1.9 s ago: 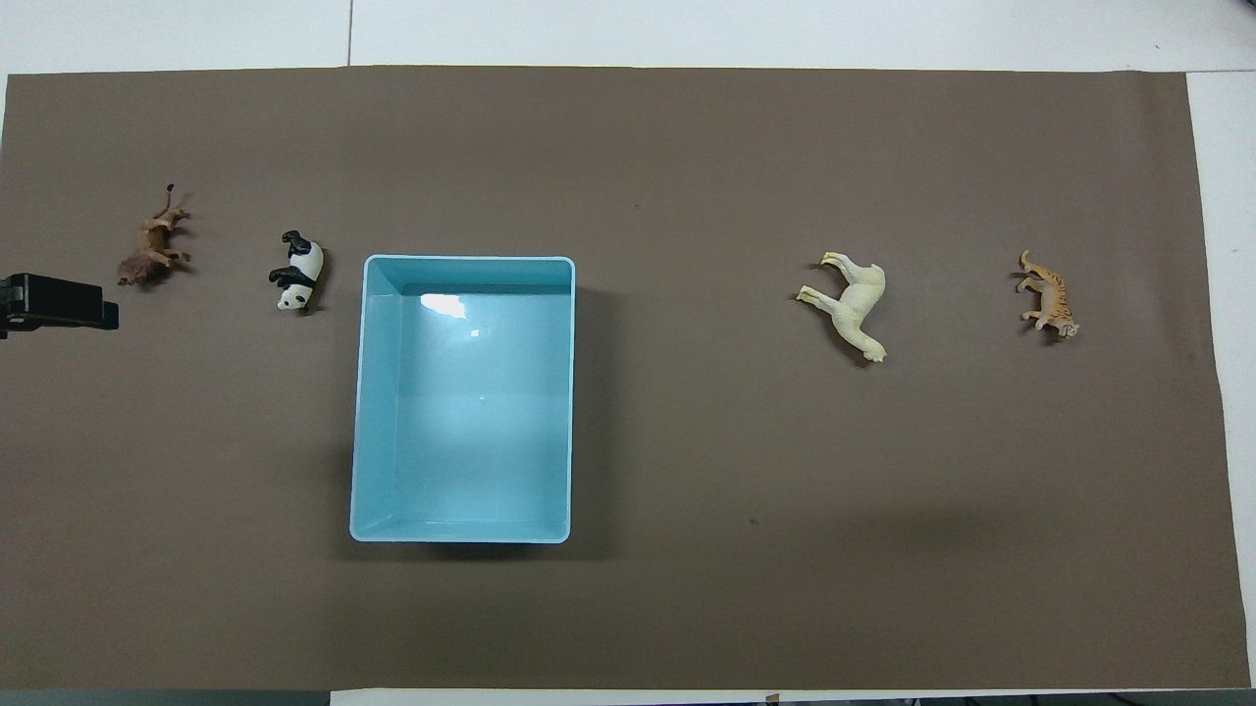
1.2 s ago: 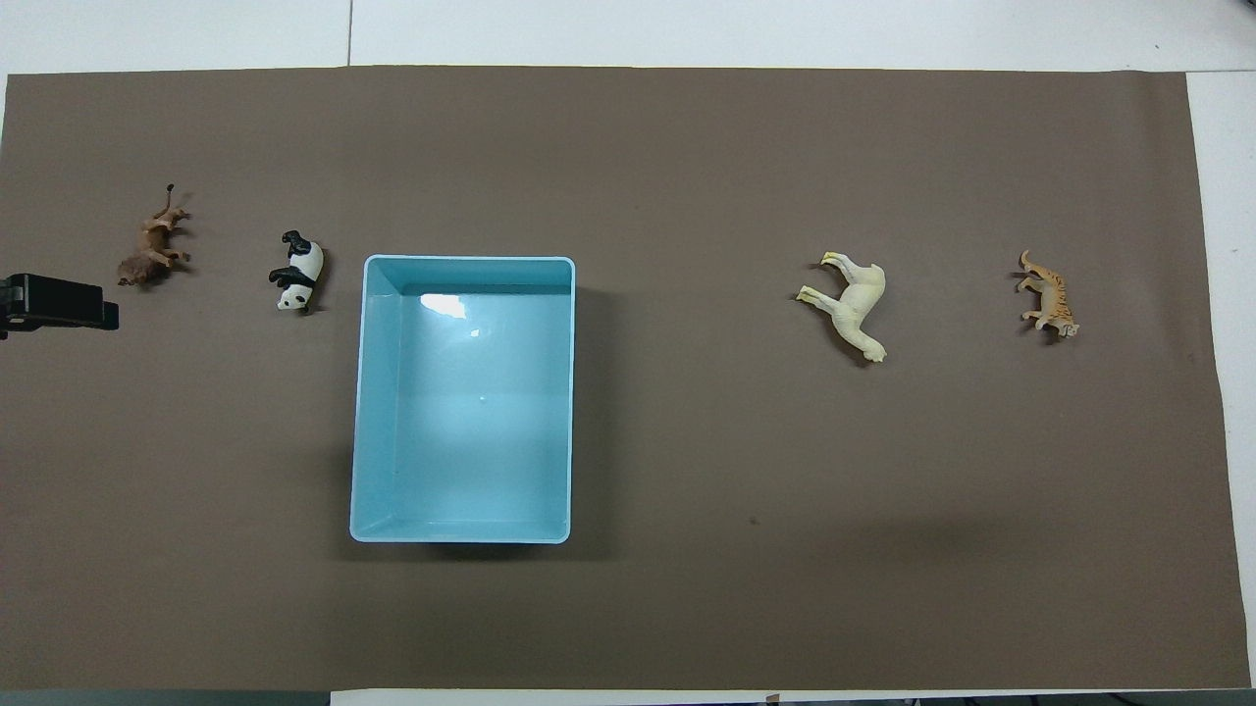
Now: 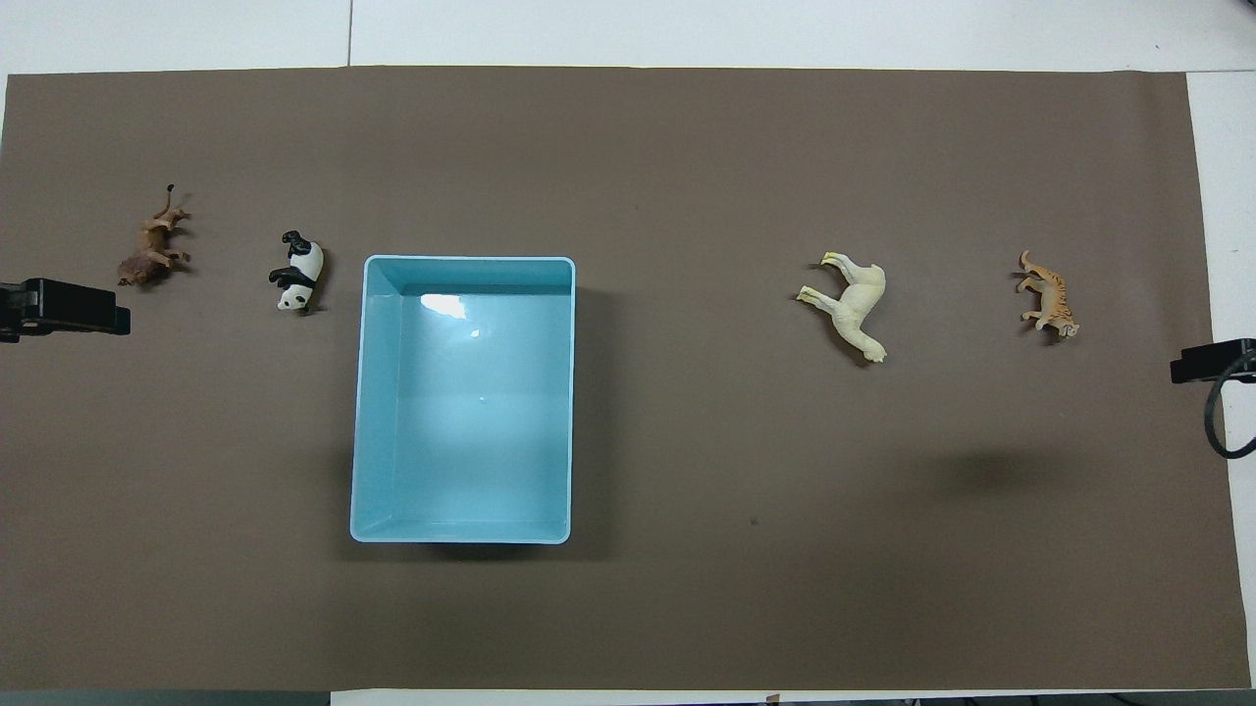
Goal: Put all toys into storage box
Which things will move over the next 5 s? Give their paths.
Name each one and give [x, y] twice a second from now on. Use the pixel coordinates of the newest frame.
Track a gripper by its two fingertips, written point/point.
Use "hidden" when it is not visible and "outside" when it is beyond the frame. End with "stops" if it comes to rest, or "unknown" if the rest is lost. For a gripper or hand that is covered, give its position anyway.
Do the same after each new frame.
black and white toy panda: [298, 271] [298, 271] [298, 271] [298, 271] [298, 271] [300, 273] [287, 275] [305, 299] [397, 350] [446, 376] [436, 377]
orange toy tiger: [1048, 296] [1048, 296] [1048, 296] [1048, 296] [1048, 296] [1051, 296] [1052, 296] [1076, 286] [1138, 273] [1116, 265] [907, 274]
robot's left gripper: [105, 317]/outside [155, 273]/[57, 278] [268, 237]/[190, 237] [318, 266]/[247, 263] [314, 270]/[245, 265] [320, 269]/[255, 264] [309, 274]/[280, 272] [244, 257]/[207, 258] [421, 339]/[380, 342] [434, 339]/[342, 347] [211, 272]/[119, 260]
robot's right gripper: outside/[1180, 372] [1190, 323]/[1107, 323] [1110, 292]/[1036, 298] [1116, 291]/[1044, 301] [1104, 289]/[1036, 302] [1088, 295]/[1030, 309] [1067, 300]/[1041, 306] [1062, 284]/[1035, 291] [1155, 280]/[1123, 288] [1168, 279]/[1134, 286] [908, 281]/[872, 275]

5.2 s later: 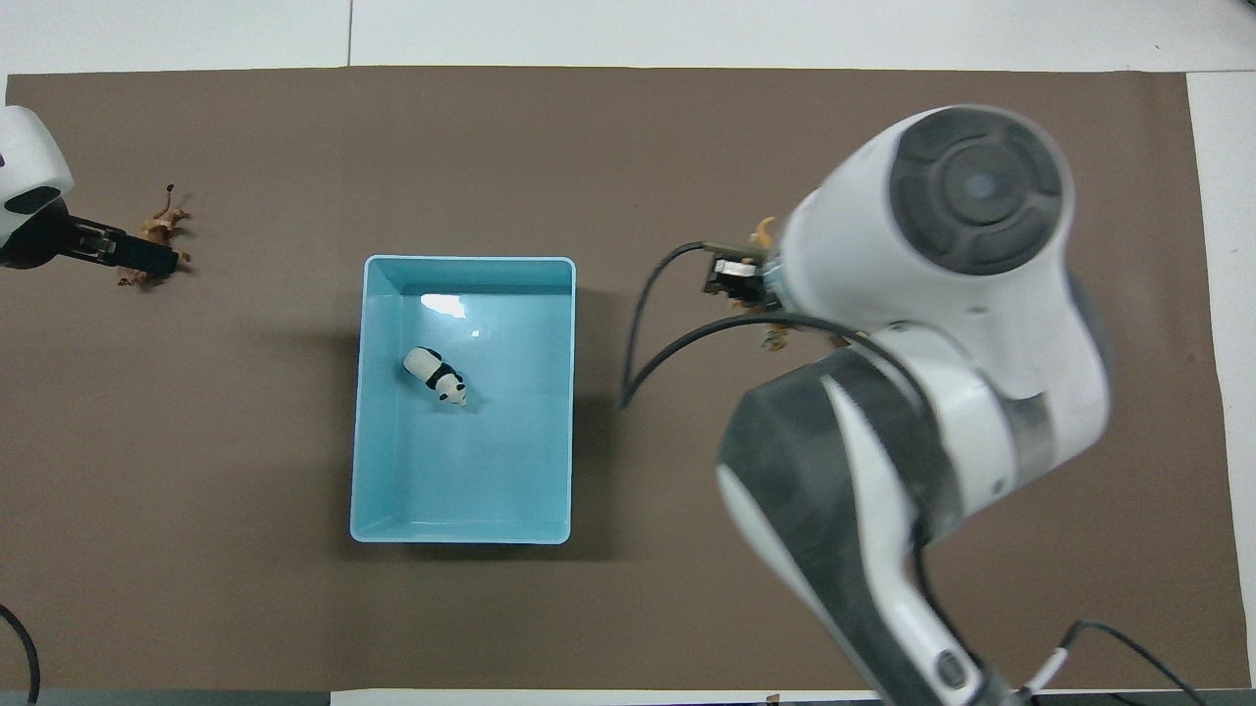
orange toy tiger: [771, 286] hidden hidden [477, 424] stops
brown toy lion: [155, 245] [155, 245] [155, 245] [155, 245] [155, 239] [163, 228] [356, 273] [436, 322] [457, 331] stops
cream toy llama: hidden [852, 304] [852, 304] [852, 304] [852, 304] [852, 304] [852, 304] [852, 304] [852, 304] [837, 256] [653, 283]
robot's left gripper: [155, 256]/[70, 233] [142, 259]/[73, 231] [169, 269]/[103, 243] [170, 265]/[104, 240] [164, 260]/[133, 249] [169, 239]/[135, 233] [376, 281]/[337, 282] [443, 316]/[365, 320] [347, 279]/[259, 279] [166, 255]/[62, 265] [91, 315]/outside
robot's right gripper: [780, 305]/[743, 295] [528, 405]/[495, 394] [501, 435]/[445, 407] [674, 327]/[602, 280] [866, 258]/[797, 217] [894, 299]/[826, 274] [906, 296]/[840, 274] [897, 302]/[834, 278] [879, 310]/[832, 293] [862, 264]/[830, 253] [545, 260]/[515, 235]

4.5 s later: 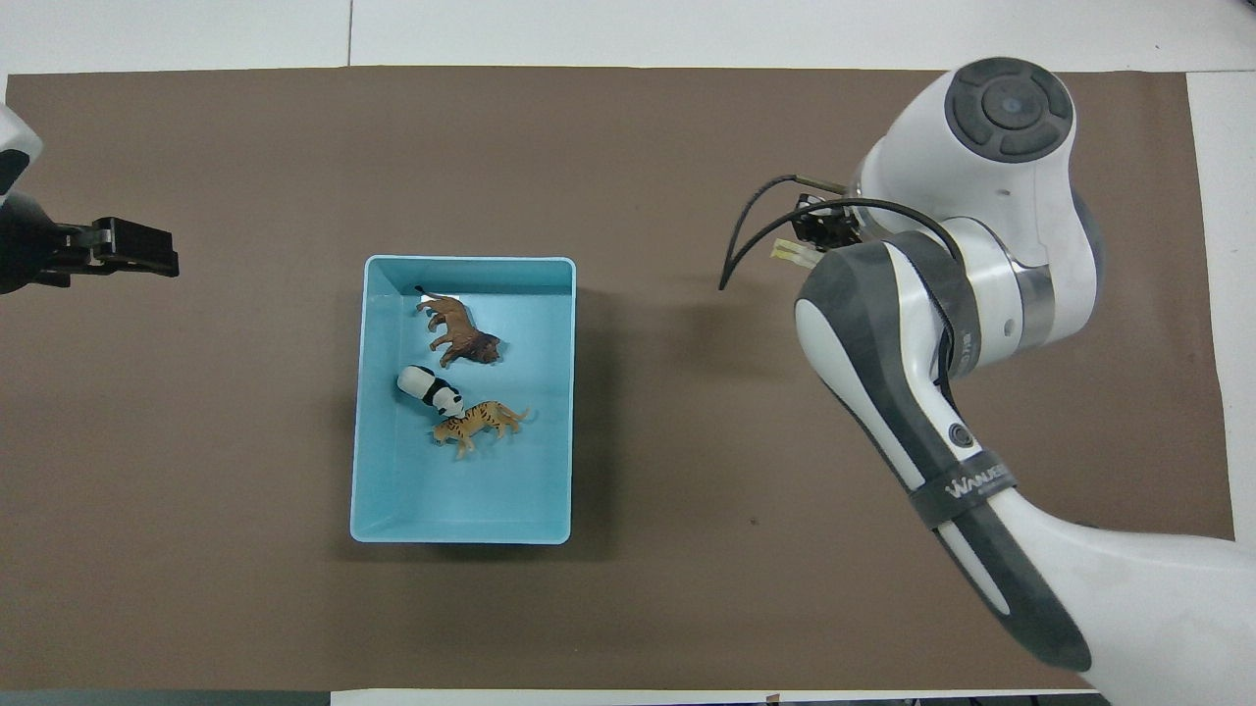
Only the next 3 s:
cream toy llama: [836, 253] [642, 285] [462, 317] [444, 354] stops
robot's left gripper: [159, 257]/[55, 268] [91, 317]/outside [96, 329]/outside [109, 352]/outside [114, 359]/[5, 364] stops
robot's right gripper: [855, 259]/[823, 248] [534, 264]/[505, 239] [482, 327]/[447, 288] [544, 305]/[492, 230] [870, 231]/[792, 179] [1211, 209]/[1107, 223] outside

